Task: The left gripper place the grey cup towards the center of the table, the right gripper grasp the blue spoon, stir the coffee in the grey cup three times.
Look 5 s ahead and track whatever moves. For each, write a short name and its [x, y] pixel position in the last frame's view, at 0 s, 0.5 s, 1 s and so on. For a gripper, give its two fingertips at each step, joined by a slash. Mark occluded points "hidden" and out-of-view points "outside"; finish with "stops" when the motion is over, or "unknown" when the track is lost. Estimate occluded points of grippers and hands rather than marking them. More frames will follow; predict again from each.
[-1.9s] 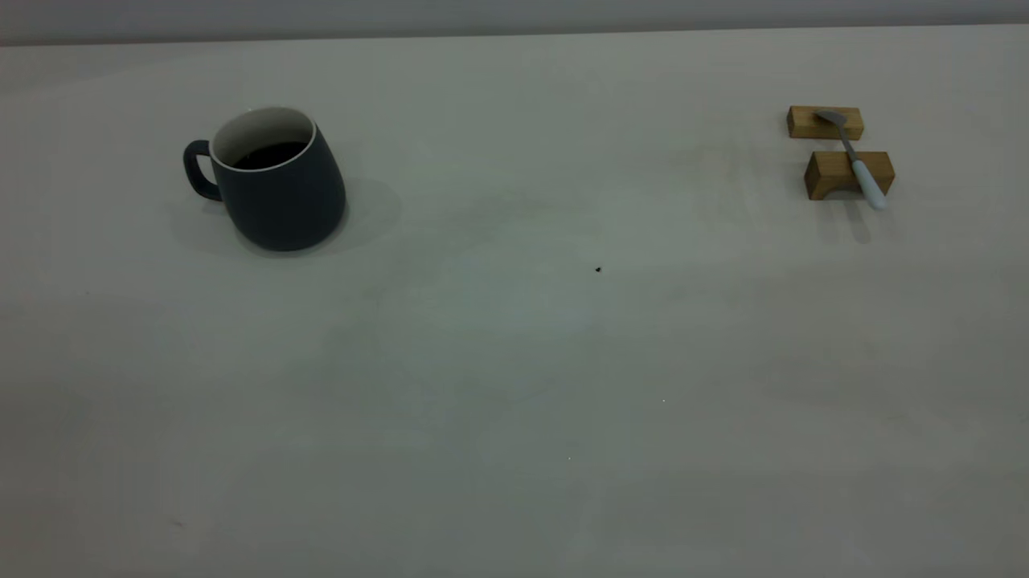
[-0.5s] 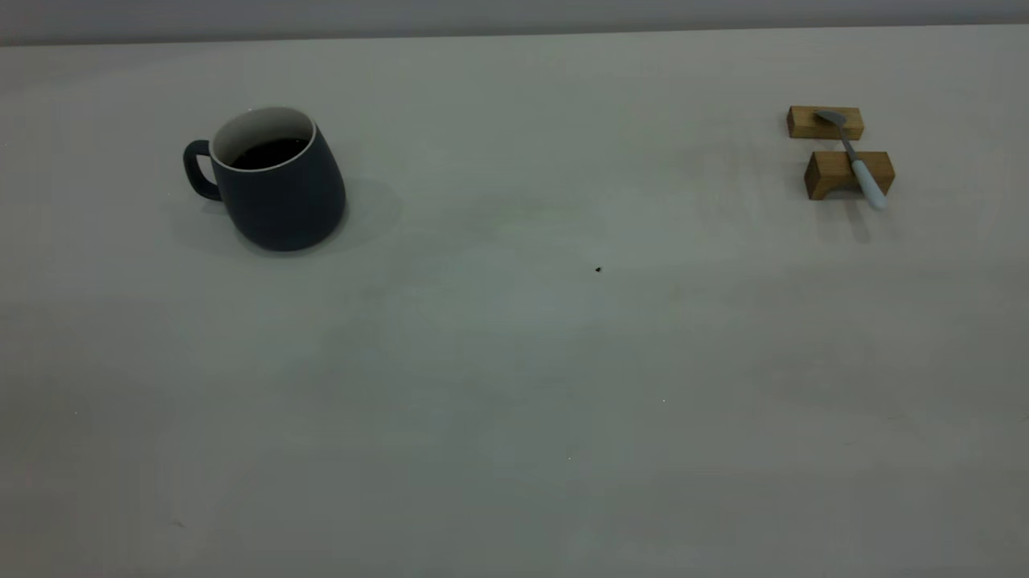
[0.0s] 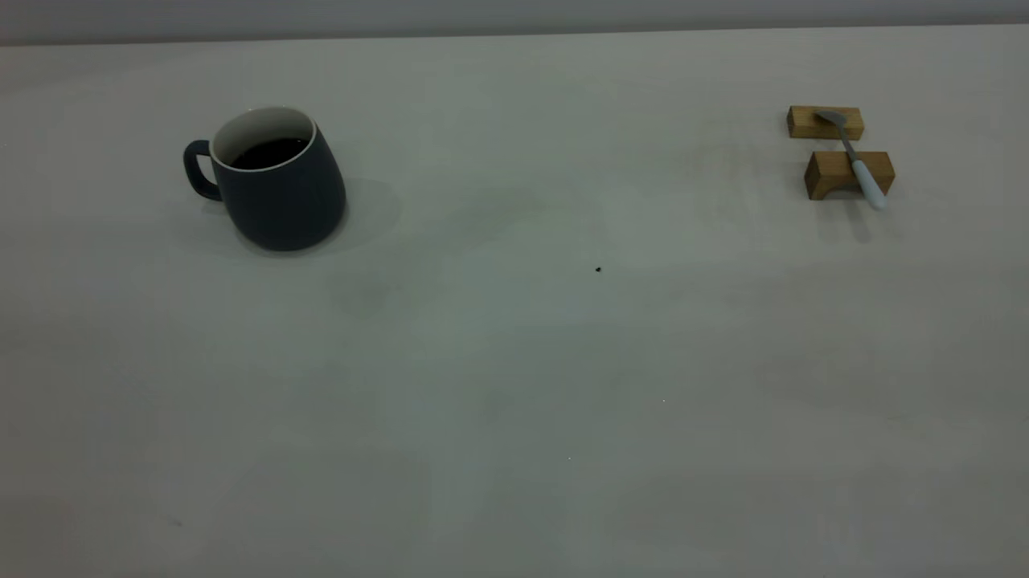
grey cup of coffee: [273, 178] [273, 178] [273, 178] [273, 178] [289, 179] [390, 182] [487, 183] [510, 183] stops
robot's left gripper: outside outside outside [131, 95]/[123, 155] [223, 132]/[209, 188] [328, 146]/[319, 201] [446, 144]/[448, 202] [452, 110]/[459, 168] outside outside outside

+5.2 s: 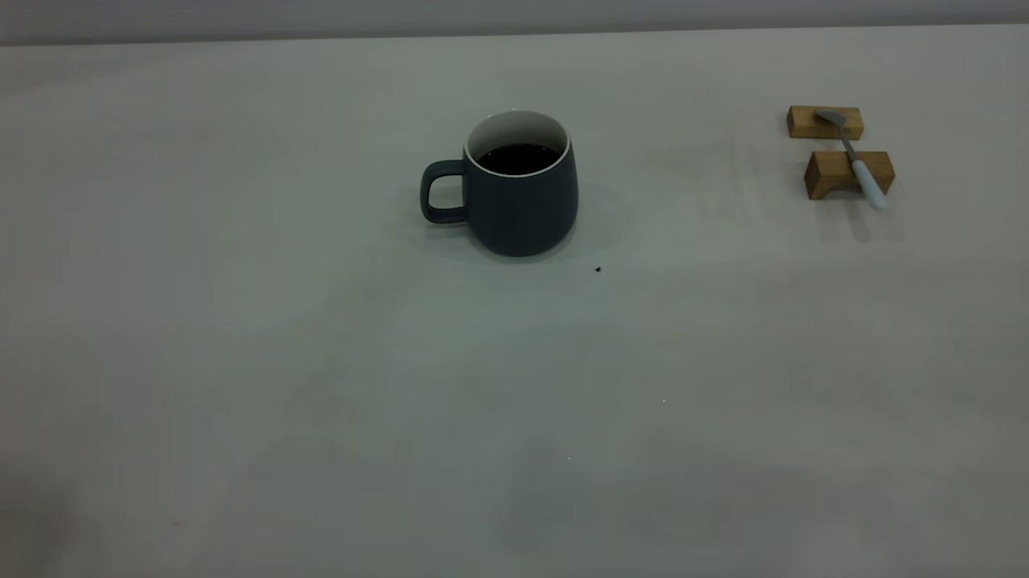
robot's right gripper: outside outside outside outside outside outside outside outside [998, 50]/outside [858, 173]/[934, 166] [831, 192]/[899, 182]

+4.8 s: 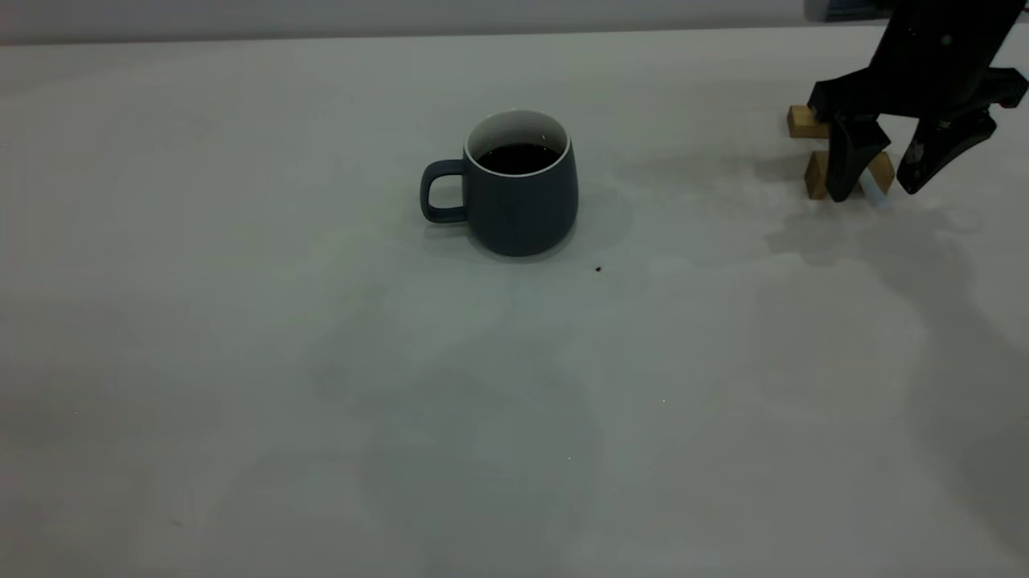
blue-handled spoon: [854, 159] [854, 159] [858, 151] [854, 67] hidden hidden [491, 18] [496, 94] [516, 117] [533, 131] [521, 112]
robot's right gripper: [835, 192]/[905, 183] [839, 203]/[904, 189] [864, 207]/[896, 200] [840, 83]/[856, 84] outside outside outside [460, 18]/[458, 29] [487, 65]/[486, 78] [507, 87]/[505, 95] [496, 60]/[496, 73]

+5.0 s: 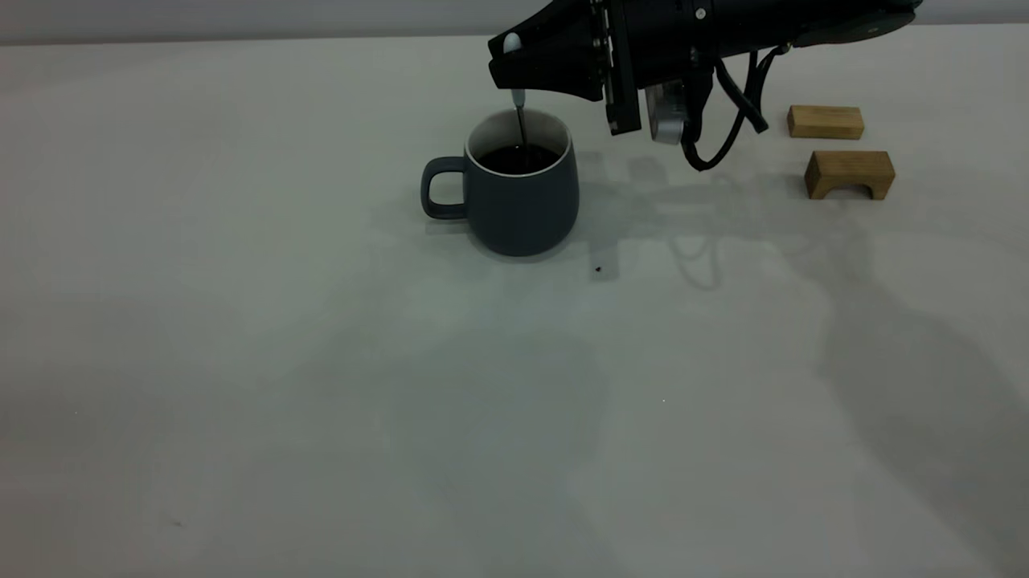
blue-handled spoon: [521, 112] [539, 132] [503, 127] [510, 127] [516, 127] [532, 145] [532, 164] [513, 174] stops
robot's right gripper: [496, 60]/[496, 73] [515, 85]/[515, 96] [476, 75]/[477, 88] [520, 102]/[522, 114] [485, 72]/[487, 87] [508, 95]/[512, 111] [517, 122]/[523, 141] [524, 137]/[559, 203] outside outside outside

